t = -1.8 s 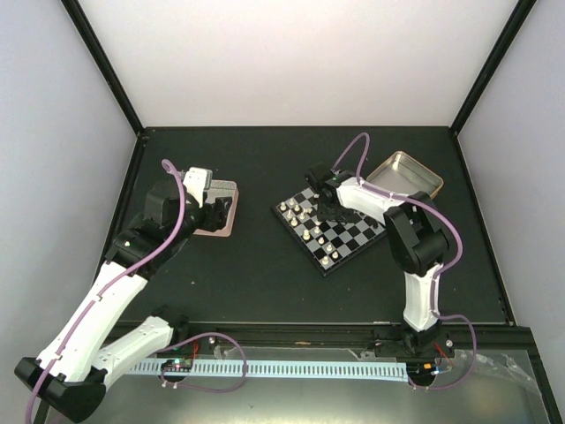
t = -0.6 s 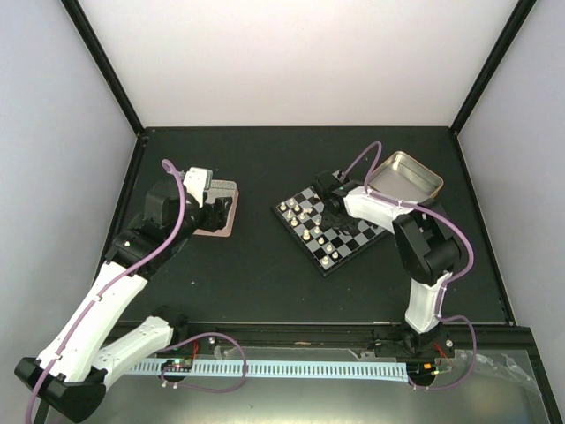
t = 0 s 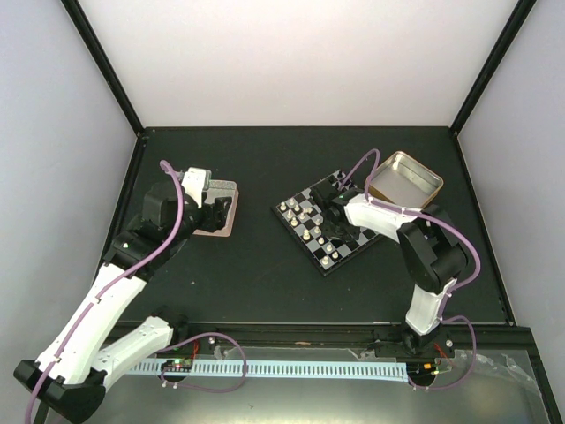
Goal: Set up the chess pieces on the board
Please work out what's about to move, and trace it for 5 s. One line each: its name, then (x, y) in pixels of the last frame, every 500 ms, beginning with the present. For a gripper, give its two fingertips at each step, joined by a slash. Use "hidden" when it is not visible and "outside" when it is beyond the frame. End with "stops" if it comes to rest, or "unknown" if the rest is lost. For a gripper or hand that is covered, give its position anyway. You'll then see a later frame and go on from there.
white chess queen: hidden hidden hidden (312, 201) (308, 206) (304, 207) (295, 208) hidden hidden hidden hidden
left gripper: (231, 199)/(225, 221) (247, 198)/(238, 216) (271, 195)/(260, 209) (300, 193)/(290, 202) (313, 197)/(305, 204) (308, 200)/(301, 207) (296, 200)/(291, 209) (305, 218)/(299, 224) (305, 224)/(299, 230) stops
right gripper: (326, 229)/(333, 234) (328, 222)/(333, 228) (324, 212)/(326, 218) (314, 204)/(311, 211) (311, 209)/(307, 215) (315, 207)/(312, 215) (329, 200)/(329, 215) (350, 200)/(349, 215) stops

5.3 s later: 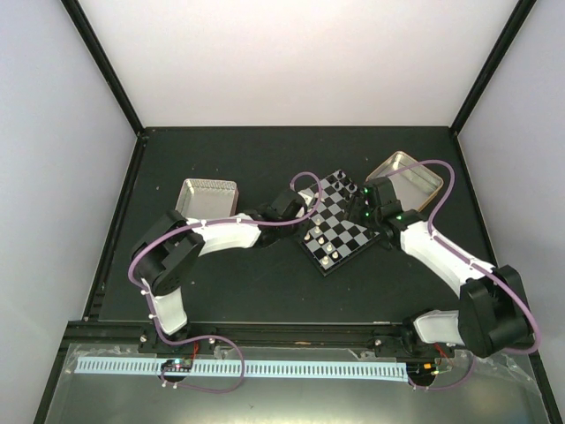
white chess bishop: (319, 197) (319, 197) hidden hidden hidden hidden (317, 187) (311, 199) (306, 202) stops
left gripper: (305, 224)/(298, 231) (306, 221)/(298, 230) (295, 196)/(288, 217) (286, 198)/(281, 217) (282, 201)/(276, 217) (280, 205)/(274, 218) (287, 207)/(282, 219) (302, 207)/(295, 220) (308, 205)/(299, 219) (308, 204)/(300, 216) (307, 206)/(301, 214)
right gripper: (346, 203)/(345, 218) (343, 194)/(341, 210) (313, 186)/(316, 200) (311, 189)/(317, 200) (312, 192)/(319, 200) (313, 192)/(320, 198) (316, 183)/(319, 190) (310, 192)/(312, 201) (304, 196)/(308, 205) stops

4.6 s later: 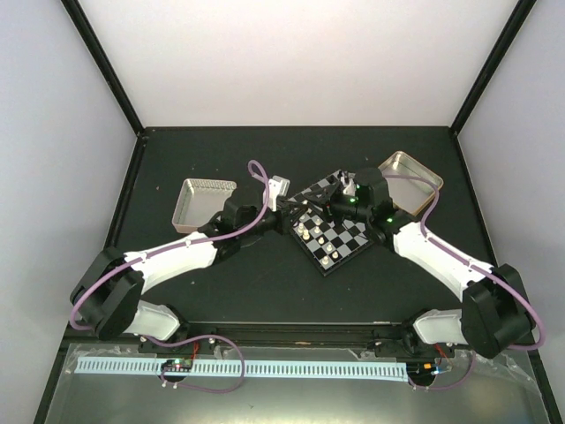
white chess bishop: (305, 202) (307, 207) (305, 208) (302, 208) (300, 206) (300, 201) (302, 204) (308, 210) (313, 219) hidden hidden
left gripper: (308, 204)/(300, 215) (307, 206)/(302, 213) (305, 208)/(300, 216) (304, 210)/(297, 221) (304, 206)/(296, 217) (304, 200)/(297, 211) (304, 201)/(300, 210) (309, 206)/(304, 214) (316, 221)/(310, 228) (320, 240)/(313, 247) (320, 241)/(313, 247)
right gripper: (304, 196)/(308, 205) (304, 198)/(310, 208) (303, 200)/(310, 209) (304, 202)/(309, 211) (303, 201)/(308, 211) (301, 196)/(306, 208) (315, 195)/(319, 208) (342, 195)/(342, 208) (365, 198)/(363, 211) (370, 200)/(367, 213) (368, 201)/(365, 215)

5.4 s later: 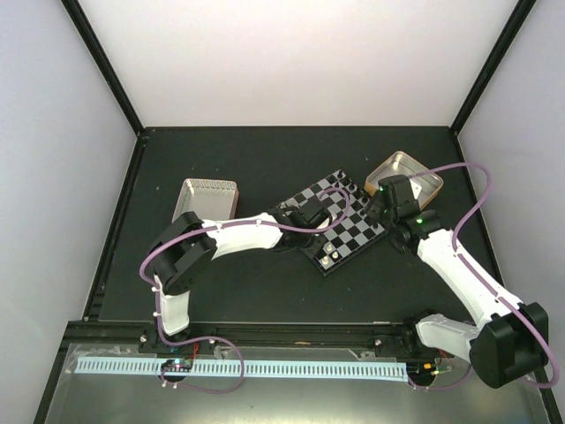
white chess knight: hidden hidden (307, 210) (307, 210) hidden hidden hidden hidden (326, 205) (325, 206) (318, 201)
left gripper: (320, 241)/(313, 247) (321, 240)/(312, 248) (303, 220)/(295, 232) (265, 211)/(261, 227) (263, 208)/(258, 222) (265, 208)/(259, 222) (265, 208)/(259, 222) (265, 208)/(259, 222) (266, 208)/(260, 222) (270, 208)/(264, 222) (287, 207)/(281, 219)
right gripper: (367, 201)/(365, 215) (367, 202)/(364, 215) (351, 200)/(350, 213) (315, 200)/(318, 212) (303, 207)/(310, 213) (303, 205)/(311, 210) (305, 205)/(313, 210) (308, 200)/(317, 205) (314, 200)/(323, 204) (317, 199)/(325, 204) (315, 195)/(321, 201)

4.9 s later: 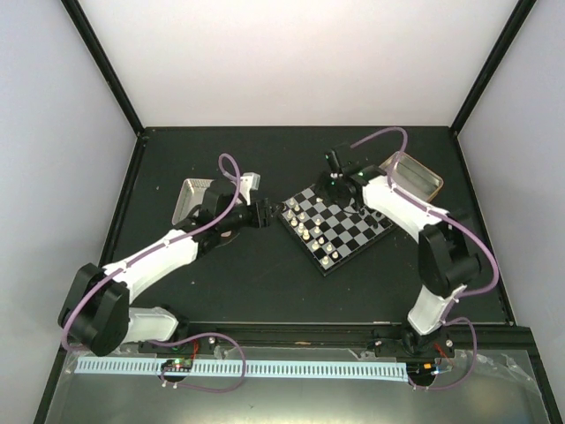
white chess knight: (320, 200) (306, 209) (302, 204) (303, 204) (304, 205) hidden hidden hidden hidden hidden hidden
left gripper: (284, 206)/(279, 217) (302, 214)/(297, 226) (305, 209)/(297, 221) (304, 206)/(298, 216) (304, 204)/(300, 211) (308, 222)/(303, 230) (320, 245)/(314, 252) (324, 252)/(317, 258) stops
right gripper: (316, 193)/(322, 200) (306, 203)/(310, 211) (302, 199)/(306, 208) (302, 199)/(307, 208) (303, 197)/(309, 210) (346, 191)/(349, 206) (370, 200)/(373, 214) (373, 203)/(378, 217) stops

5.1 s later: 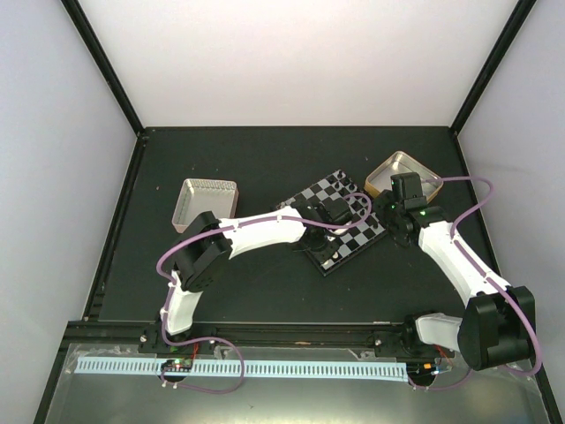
left gripper: (325, 252)/(316, 259) (325, 252)/(316, 259) (319, 234)/(309, 244) (291, 214)/(282, 228) (261, 208)/(254, 225) (264, 210)/(256, 226) stops
right gripper: (373, 203)/(378, 217) (373, 203)/(378, 217) (361, 198)/(363, 212) (334, 204)/(339, 214) (311, 217)/(320, 221) (309, 219)/(318, 223) (307, 221)/(315, 223) (306, 221)/(315, 223) (304, 219)/(314, 220) (305, 219)/(315, 221) (305, 222)/(315, 225)

